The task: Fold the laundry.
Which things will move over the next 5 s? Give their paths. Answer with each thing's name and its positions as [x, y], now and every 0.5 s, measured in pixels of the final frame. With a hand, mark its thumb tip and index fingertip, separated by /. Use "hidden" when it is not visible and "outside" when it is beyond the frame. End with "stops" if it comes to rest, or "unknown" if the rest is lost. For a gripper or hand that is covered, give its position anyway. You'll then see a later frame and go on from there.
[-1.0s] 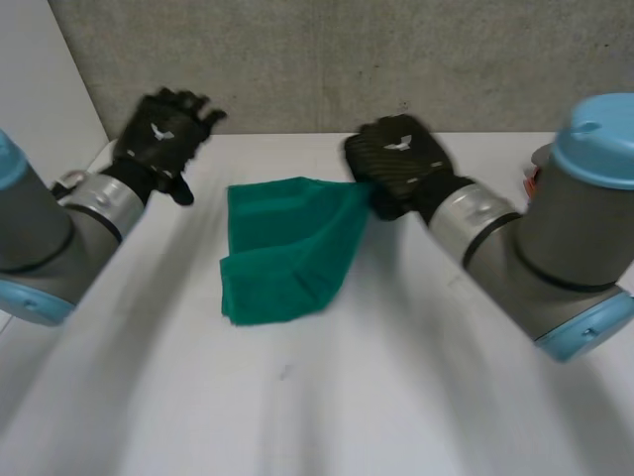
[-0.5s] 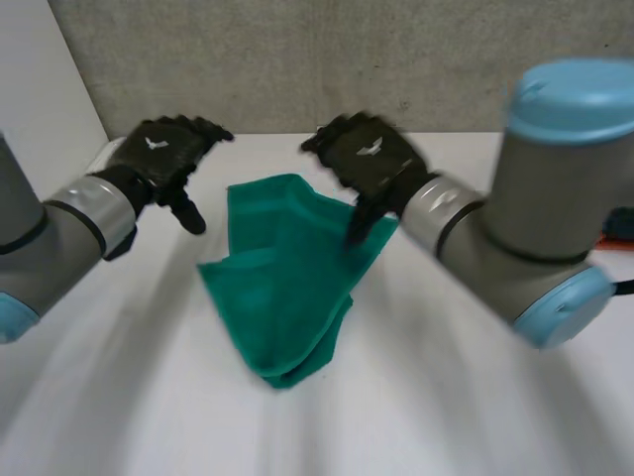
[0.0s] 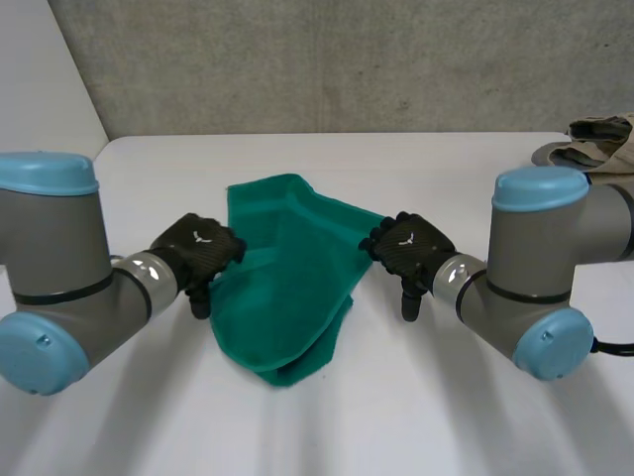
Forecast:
green towel: [287, 273] [292, 269] [297, 262] [302, 253] [307, 245] [319, 237] [330, 233] [321, 243] [319, 244] [329, 176] [335, 223]
left robot hand: [201, 313]/[241, 256] [213, 307]/[241, 270] [209, 283]/[230, 257] [194, 248]/[211, 227] [179, 213]/[191, 197] [191, 209]/[201, 193] [205, 230]/[217, 205] [156, 271]/[185, 214] [172, 272]/[193, 242] [105, 137]/[116, 113] [111, 109]/[127, 83]
right robot hand: [409, 316]/[362, 246] [411, 324]/[366, 252] [417, 302]/[379, 239] [428, 259]/[398, 213] [439, 216]/[416, 187] [440, 207]/[423, 186] [445, 228]/[429, 202] [488, 275]/[463, 223] [468, 270]/[453, 241] [572, 128]/[560, 106] [558, 99]/[544, 79]

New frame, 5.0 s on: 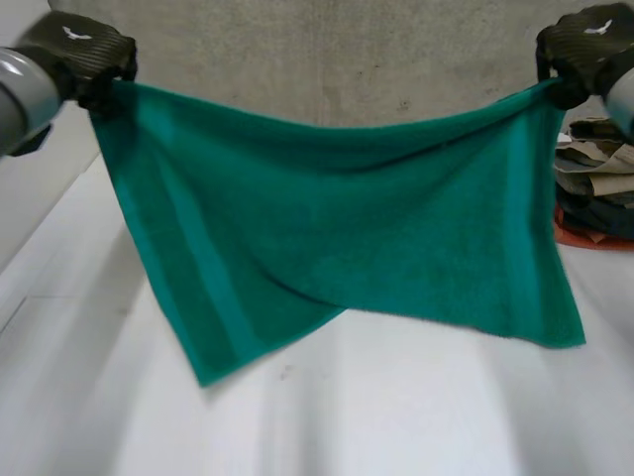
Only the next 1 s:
green towel: [335, 223] [342, 15] [317, 209]
left robot hand: [111, 109]/[127, 83] outside [147, 242]/[158, 221]
right robot hand: [558, 99]/[544, 79] outside [488, 242]/[471, 217]

